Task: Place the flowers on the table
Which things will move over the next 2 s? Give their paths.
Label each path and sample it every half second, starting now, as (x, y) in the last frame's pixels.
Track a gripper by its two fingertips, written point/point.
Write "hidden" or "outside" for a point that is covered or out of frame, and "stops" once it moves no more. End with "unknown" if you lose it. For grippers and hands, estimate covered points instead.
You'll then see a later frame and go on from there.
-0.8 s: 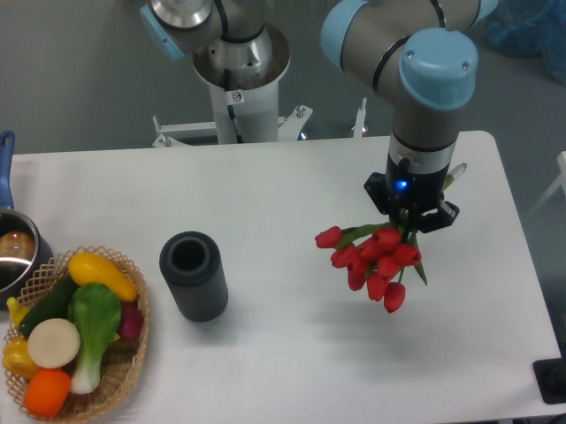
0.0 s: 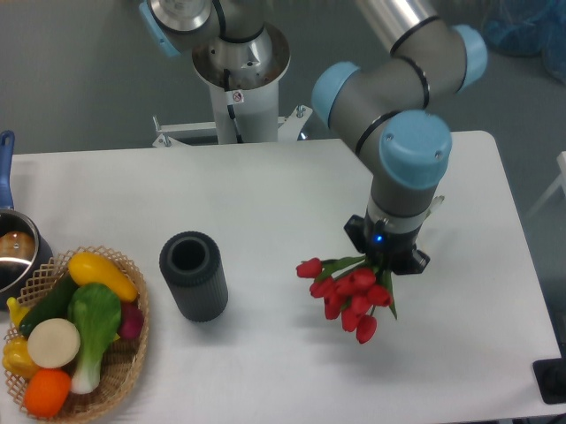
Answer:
red tulip bouquet: (361, 282) (350, 313) (350, 331) stops
gripper: (385, 269)/(376, 264) (366, 301)/(353, 293) (376, 310)/(339, 286) (391, 300)/(345, 273) (409, 274)/(361, 251)

